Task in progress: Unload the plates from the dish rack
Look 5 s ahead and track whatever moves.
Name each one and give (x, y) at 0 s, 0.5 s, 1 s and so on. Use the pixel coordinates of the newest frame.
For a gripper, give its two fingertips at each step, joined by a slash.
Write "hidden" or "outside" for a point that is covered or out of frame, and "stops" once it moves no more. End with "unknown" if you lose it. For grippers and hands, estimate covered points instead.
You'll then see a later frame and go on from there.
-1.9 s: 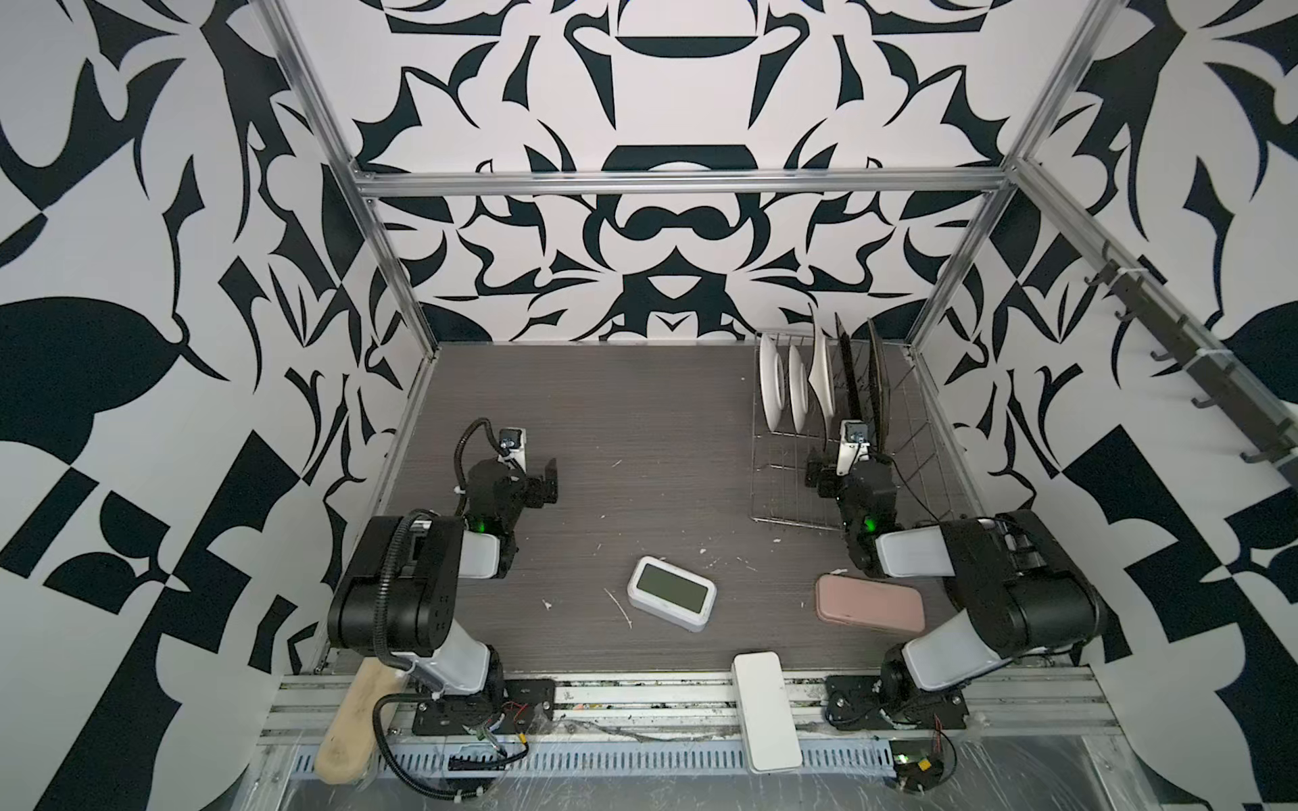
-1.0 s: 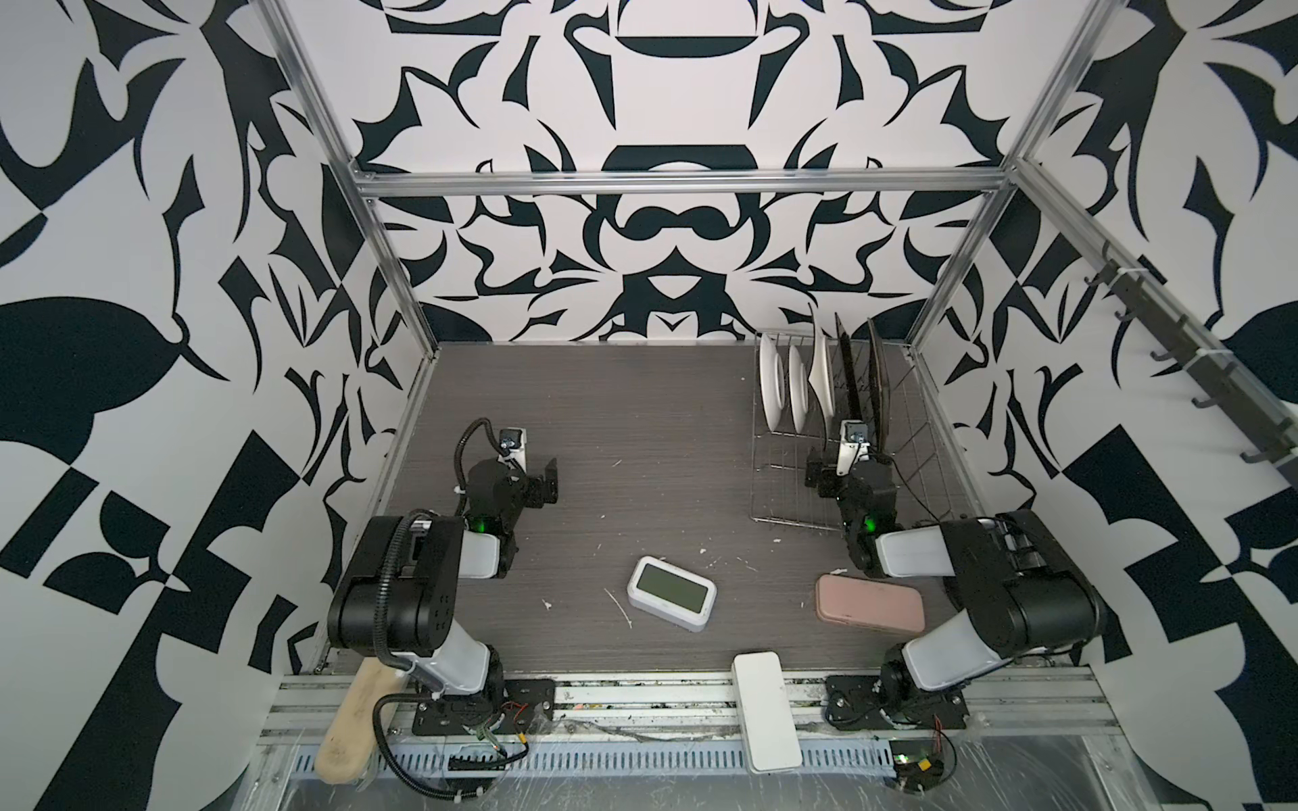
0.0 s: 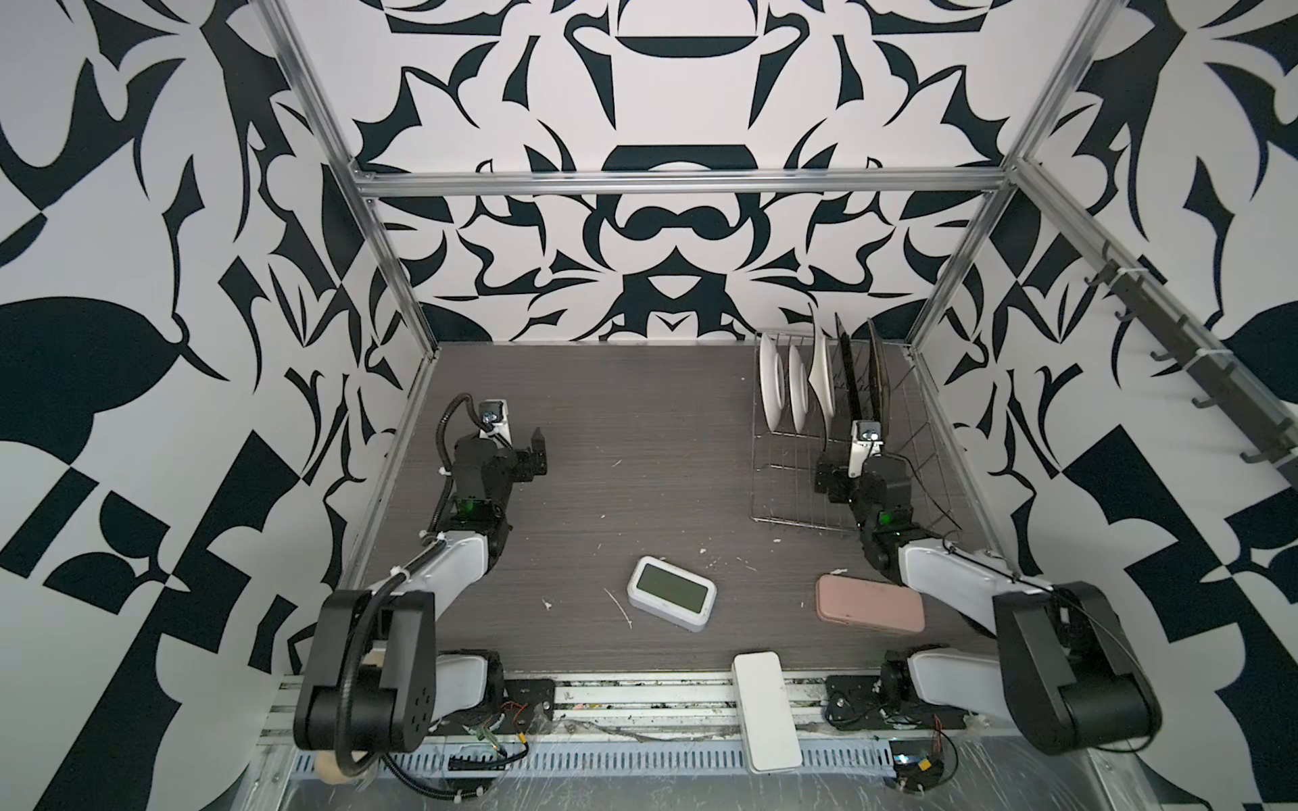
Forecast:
robot's left gripper: (485, 431)/(538, 430) (499, 435)/(555, 432) (516, 464)/(567, 454) (533, 479)/(581, 465) (538, 477)/(585, 462) stops
robot's right gripper: (823, 456)/(876, 457) (842, 442)/(898, 452) (822, 433)/(883, 443) (785, 426)/(840, 424) (793, 411)/(841, 405) (795, 401)/(829, 395) (807, 396)/(840, 391) (812, 398)/(839, 395) (816, 397)/(835, 395) stops

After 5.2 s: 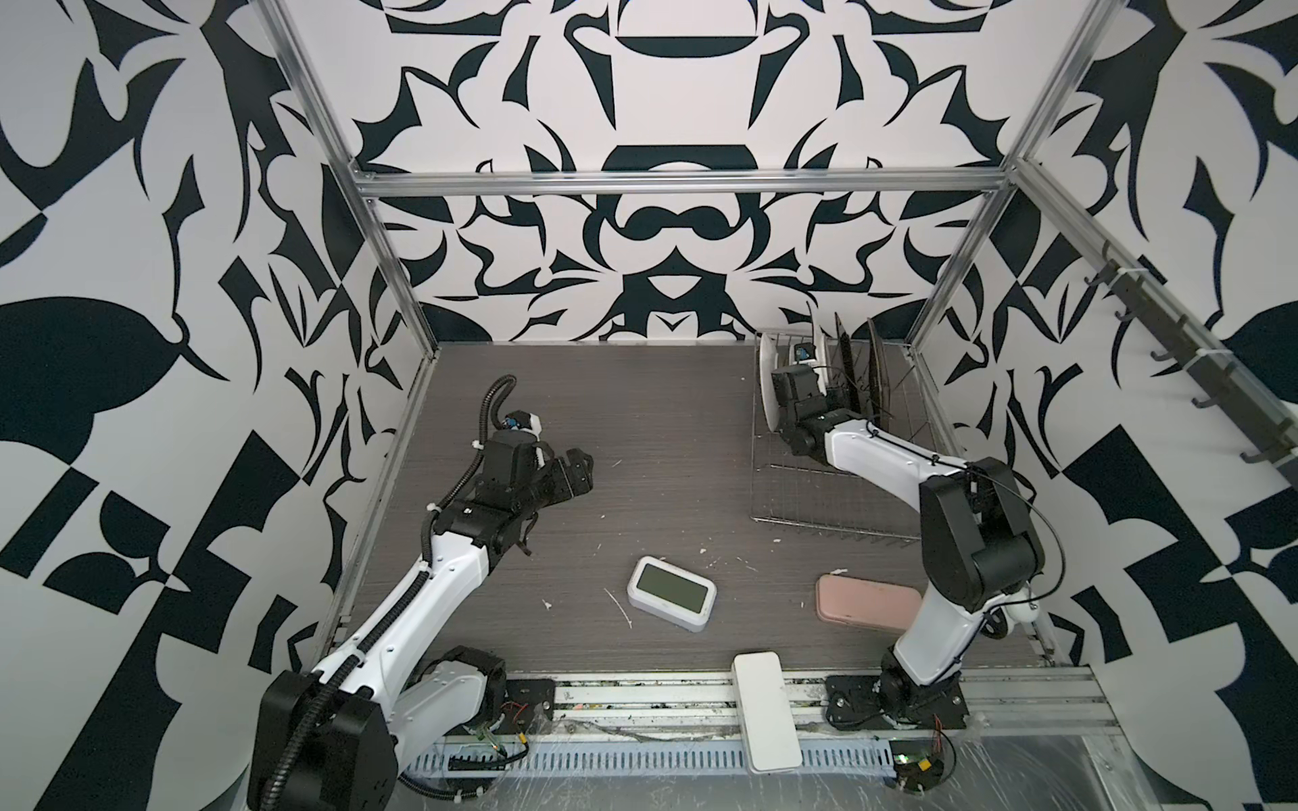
robot's right gripper: (825, 395)/(832, 395) (824, 394)/(830, 394) (823, 393)/(830, 393) (823, 390)/(829, 389) (821, 388)/(827, 387) (821, 387)/(827, 386) (823, 388)/(829, 387) (823, 386)/(829, 384) (821, 381)/(827, 380) (821, 373)/(827, 372) (829, 364)/(834, 363)

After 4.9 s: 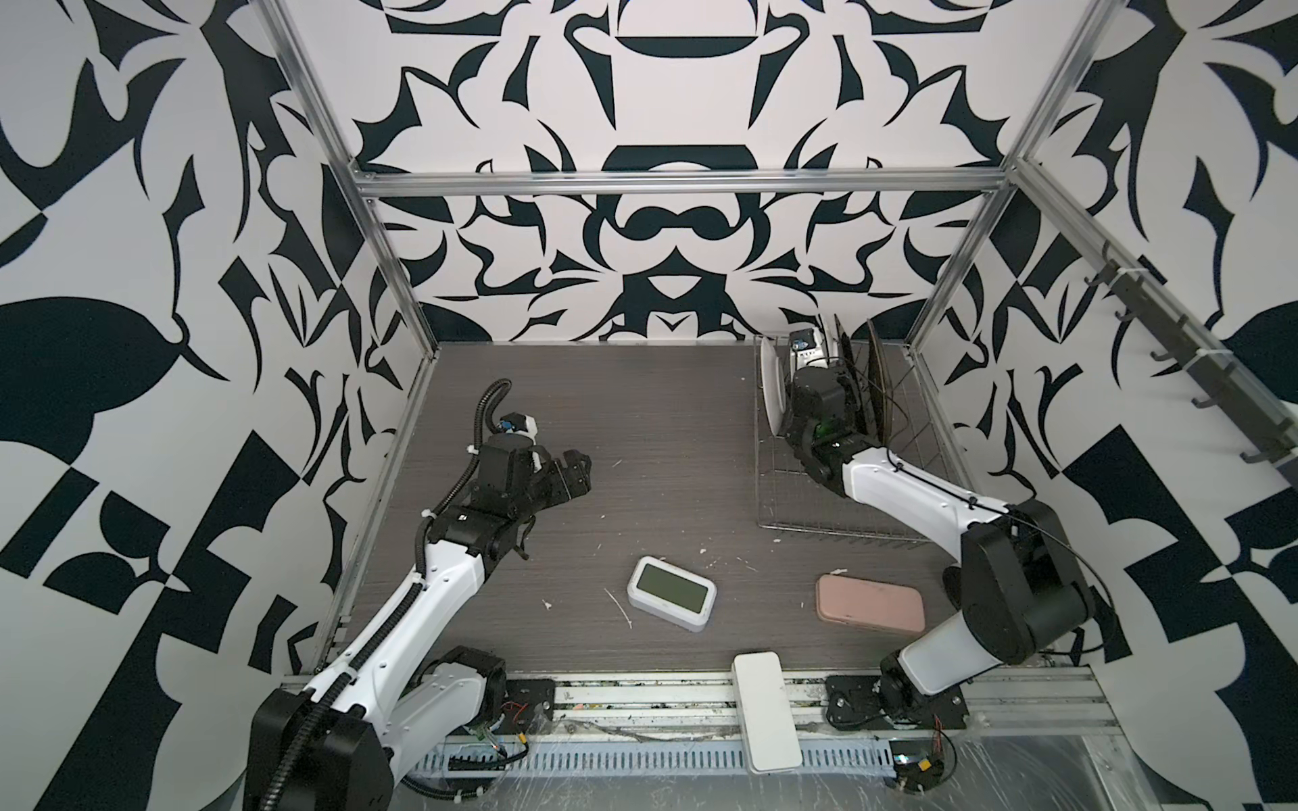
white square plate with dark rim: (819, 369) (817, 371) (817, 371) (816, 372) (818, 373) (826, 371) (808, 371) (760, 371) (685, 405) (643, 434) (638, 446)
robot's left gripper: (544, 476)/(590, 461) (543, 477)/(589, 462) (545, 479)/(590, 463) (549, 482)/(593, 464) (559, 485)/(601, 466) (568, 484)/(608, 464) (587, 478)/(627, 461) (578, 472)/(621, 455) (557, 475)/(592, 451) (544, 490)/(568, 458) (549, 491)/(570, 458)
robot's right gripper: (830, 363)/(836, 362) (829, 370)/(833, 369) (830, 363)/(834, 362) (822, 367)/(827, 366) (825, 356)/(829, 355) (842, 350)/(847, 349) (828, 343)/(833, 342) (772, 343)/(777, 341) (671, 381)/(675, 379) (633, 411)/(636, 409) (666, 410)/(670, 410)

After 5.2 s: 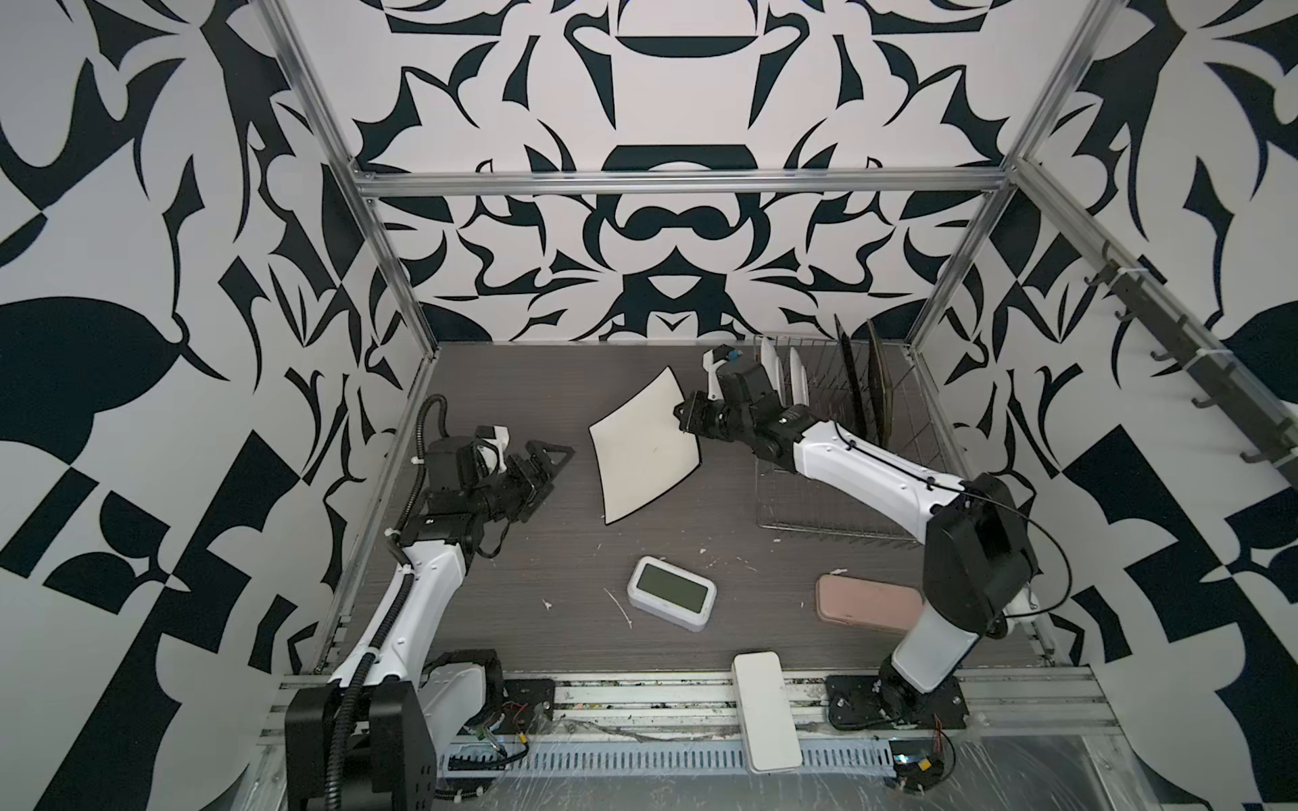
white square plate with dark rim: (645, 446) (643, 418) (640, 414) (637, 408) (635, 406) (635, 407) (593, 406) (541, 413) (491, 422) (475, 438) (468, 442)
robot's left gripper: (552, 484)/(572, 452) (563, 451)/(579, 421) (592, 436)/(602, 413) (594, 420)/(600, 404) (596, 409)/(598, 404) (596, 405)/(597, 401) (558, 406)/(560, 400) (515, 446)/(516, 439) (474, 442)/(473, 436) (459, 460)/(458, 454) (455, 466)/(453, 460)
robot's right gripper: (675, 409)/(678, 410) (683, 385)/(685, 386) (680, 381)/(682, 383) (679, 375)/(680, 377) (677, 373)/(678, 375) (681, 351)/(687, 378) (706, 330)/(712, 360) (707, 342)/(720, 370) (702, 354)/(717, 381) (693, 373)/(714, 399) (687, 378)/(709, 404)

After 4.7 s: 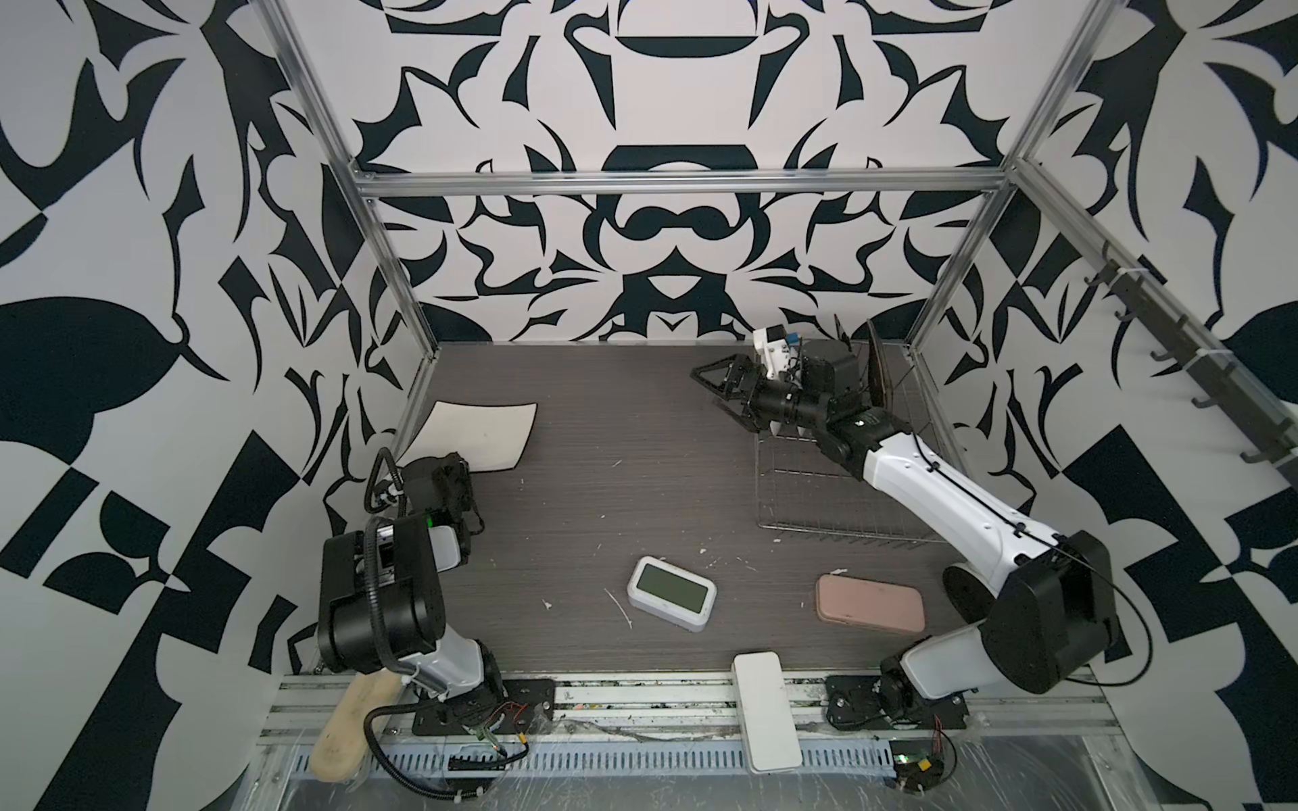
robot's left gripper: (454, 460)/(453, 454) (455, 466)/(453, 460) (457, 468)/(452, 445) (463, 488)/(456, 448) (460, 494)/(455, 446) (458, 505)/(455, 456) (455, 503)/(451, 454) (442, 495)/(447, 444) (462, 458)/(487, 416) (526, 466)/(562, 437) (536, 470)/(573, 442)
robot's right gripper: (692, 374)/(713, 399) (687, 376)/(709, 402) (688, 376)/(710, 401) (690, 378)/(714, 404) (697, 373)/(721, 398) (704, 377)/(729, 401) (711, 385)/(740, 409) (738, 398)/(779, 417) (791, 392)/(851, 399) (794, 393)/(855, 391) (810, 390)/(863, 383)

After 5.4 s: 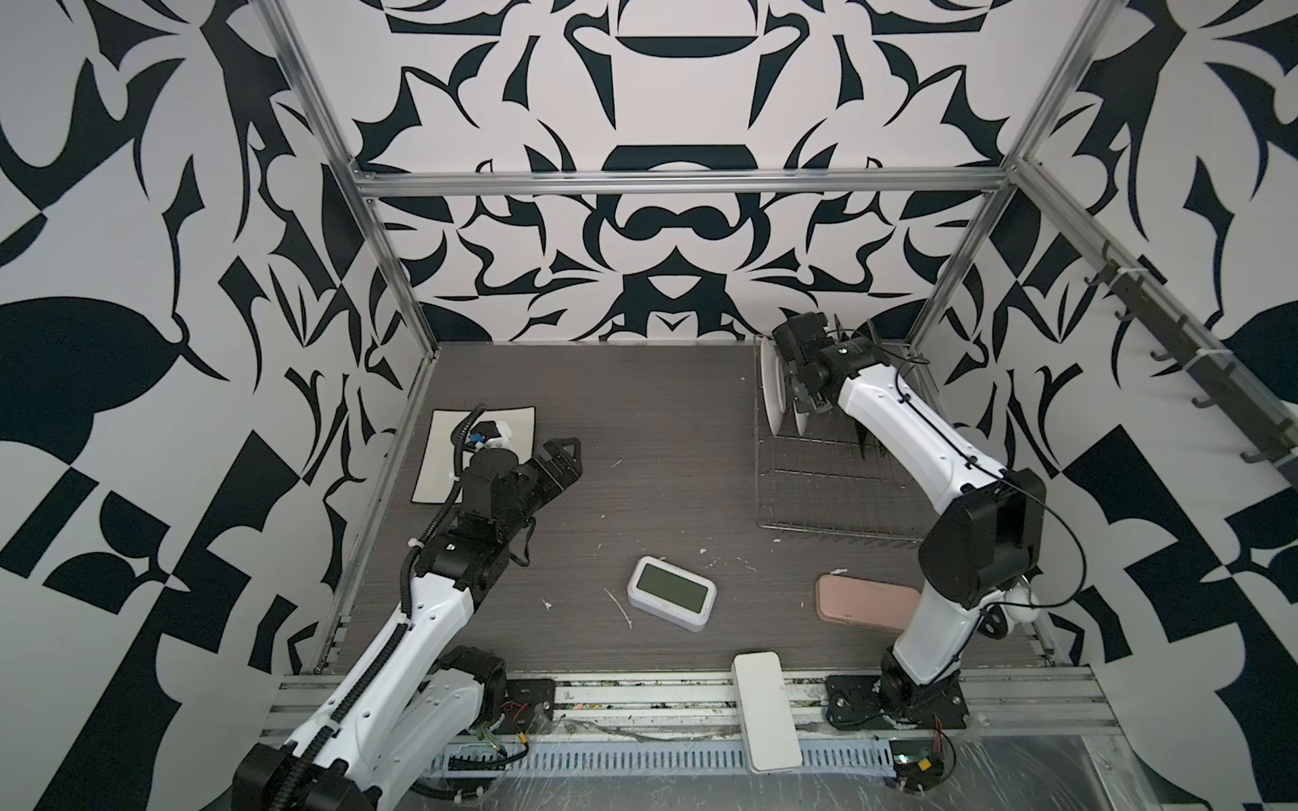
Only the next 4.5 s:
robot's right gripper: (818, 392)/(866, 383) (829, 385)/(869, 378) (835, 388)/(865, 382) (842, 387)/(865, 383) (846, 388)/(864, 385) stops

